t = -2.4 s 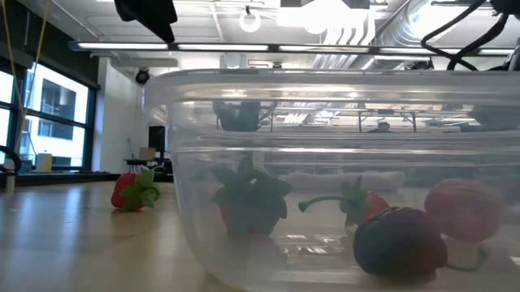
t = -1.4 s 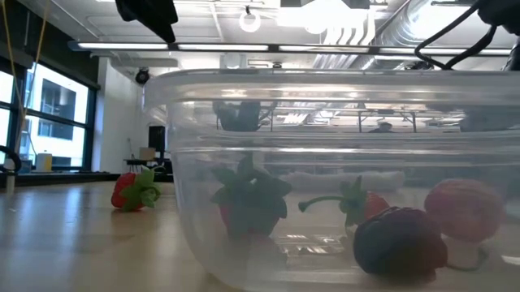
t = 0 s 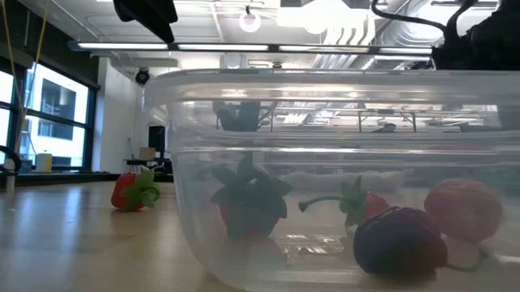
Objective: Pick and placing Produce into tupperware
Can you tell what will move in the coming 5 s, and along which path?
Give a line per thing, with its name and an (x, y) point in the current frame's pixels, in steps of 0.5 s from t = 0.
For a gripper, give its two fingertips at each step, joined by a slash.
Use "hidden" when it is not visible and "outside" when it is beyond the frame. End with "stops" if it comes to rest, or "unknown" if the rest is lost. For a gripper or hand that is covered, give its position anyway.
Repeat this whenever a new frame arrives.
large red strawberry: hidden hidden hidden hidden hidden (341, 28) (375, 75) (409, 162) (425, 203) stops
round pinkish-red fruit: (464, 210) (464, 210) (464, 210) (464, 210) (464, 210) (464, 210) (464, 210) (489, 211) (503, 212) stops
robot's left gripper: (175, 37)/(177, 18) (174, 37)/(178, 18) (174, 37)/(179, 18) (176, 36)/(181, 16) (176, 36)/(181, 16) (178, 36)/(183, 17) (178, 36)/(182, 17) (178, 35)/(180, 17) (209, 62)/(207, 47) (184, 42)/(185, 32) (261, 108)/(260, 104)
robot's right gripper: (510, 143)/(514, 148) (506, 164)/(498, 168) outside/(502, 192) (492, 192)/(488, 192) (469, 180)/(469, 180) (372, 34)/(372, 34) (423, 77)/(423, 77) (428, 74)/(419, 88) (398, 8)/(402, 21) (368, 4)/(373, 14) outside

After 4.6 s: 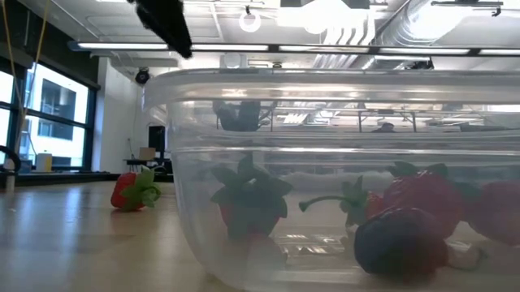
leafy red strawberry: (135, 191) (135, 191) (135, 191) (135, 191) (135, 191) (135, 191) (135, 191) (135, 191) (132, 191) (121, 191) (127, 179)
robot's left gripper: (195, 53)/(195, 44) (262, 130)/(260, 129) (258, 179)/(253, 187) (259, 188)/(255, 196) (263, 129)/(271, 126) (235, 146)/(250, 143) (188, 142)/(180, 139) (164, 132)/(125, 125) (159, 179)/(122, 181) (153, 198)/(118, 203) (153, 198)/(152, 199)

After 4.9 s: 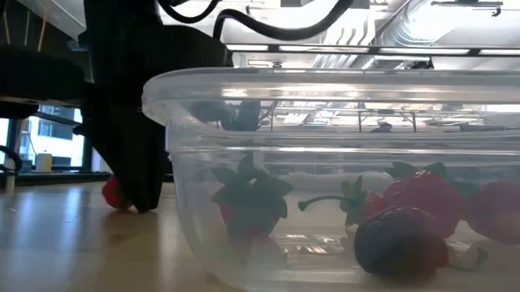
clear plastic tupperware: (406, 182) (406, 182) (406, 182) (406, 182) (406, 182) (406, 182) (406, 182) (406, 182) (385, 181) (332, 178) (280, 176)
leafy red strawberry: (124, 191) (140, 135) (216, 60) (280, 11) (294, 84) (321, 201) (331, 203) (333, 203) (317, 203) (277, 204) (237, 204)
leafy red strawberry: (250, 200) (250, 200) (250, 200) (250, 200) (250, 200) (250, 200) (250, 200) (250, 200) (235, 199) (196, 199) (157, 198)
large red strawberry: (425, 203) (425, 203) (425, 203) (425, 203) (425, 203) (425, 203) (425, 203) (425, 203) (411, 203) (377, 203) (343, 203)
round pinkish-red fruit: (505, 213) (505, 213) (505, 213) (505, 213) (505, 213) (505, 213) (505, 213) (505, 213) (490, 212) (454, 211) (418, 210)
small long-stemmed strawberry: (362, 207) (362, 207) (362, 207) (362, 207) (362, 207) (362, 207) (362, 207) (362, 207) (350, 206) (320, 206) (290, 205)
dark red cherry: (401, 242) (401, 242) (401, 242) (401, 242) (401, 242) (401, 242) (401, 242) (401, 242) (381, 242) (331, 244) (281, 246)
robot's left gripper: (152, 198)/(150, 199) (166, 141)/(166, 141) outside outside (350, 36)/(349, 35) (344, 58)/(338, 32) (225, 18)/(217, 7) outside outside stops
robot's right gripper: outside outside outside outside outside outside outside outside outside (450, 139)/(450, 139) (497, 121)/(497, 121)

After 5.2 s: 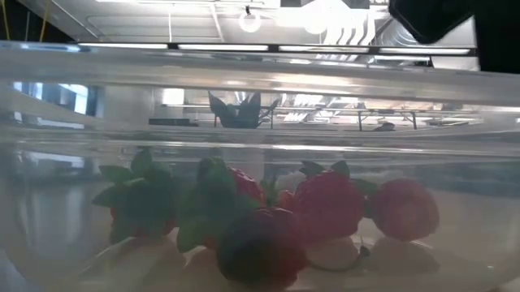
clear plastic tupperware: (258, 175) (261, 177) (264, 178) (266, 180) (274, 180) (278, 180) (278, 180) (264, 178) stops
leafy red strawberry: (221, 204) (221, 203) (221, 202) (221, 200) (222, 197) (223, 195) stops
leafy red strawberry: (141, 198) (145, 197) (149, 197) (153, 196) (173, 194) (185, 193) (185, 193) (180, 191) stops
large red strawberry: (329, 203) (326, 202) (323, 202) (320, 201) (315, 199) (311, 198) (311, 198) (298, 195) stops
round pinkish-red fruit: (403, 209) (399, 208) (395, 208) (392, 207) (383, 205) (379, 204) (379, 204) (357, 200) stops
dark red cherry: (262, 247) (258, 242) (253, 238) (249, 234) (238, 224) (231, 218) stops
robot's left gripper: outside outside outside outside outside outside outside outside outside (209, 84)/(204, 80) (230, 117)/(221, 117)
robot's right gripper: (517, 86)/(517, 86) outside outside (300, 98)/(300, 98) (242, 124)/(242, 124) outside (490, 107)/(490, 107) (421, 140)/(421, 140) outside outside outside

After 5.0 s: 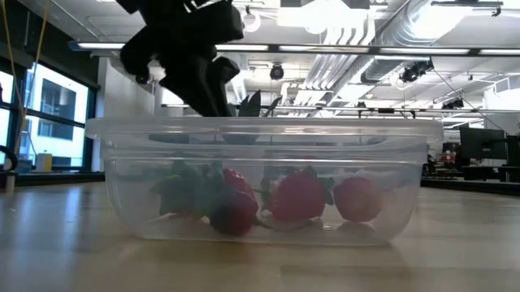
robot's left gripper: (230, 117)/(221, 117) (221, 156)/(205, 160) (242, 161)/(228, 165) (249, 177)/(235, 182) (250, 185)/(236, 190) (261, 168)/(252, 173) (253, 142)/(239, 142) (243, 151)/(226, 152) (254, 159)/(235, 165) (255, 170)/(236, 177) (260, 180)/(242, 187)

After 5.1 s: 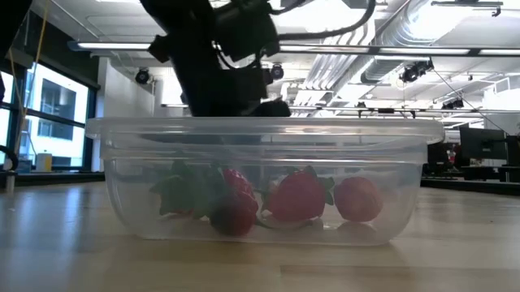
robot's left gripper: (257, 186)/(239, 193) (260, 186)/(245, 193) (230, 141)/(227, 142) (167, 171)/(152, 172) (161, 179)/(146, 180) (161, 179)/(146, 180) (158, 181)/(143, 181) (154, 191)/(140, 193) (150, 193)/(149, 193) (194, 154)/(194, 154) (272, 43)/(272, 43)

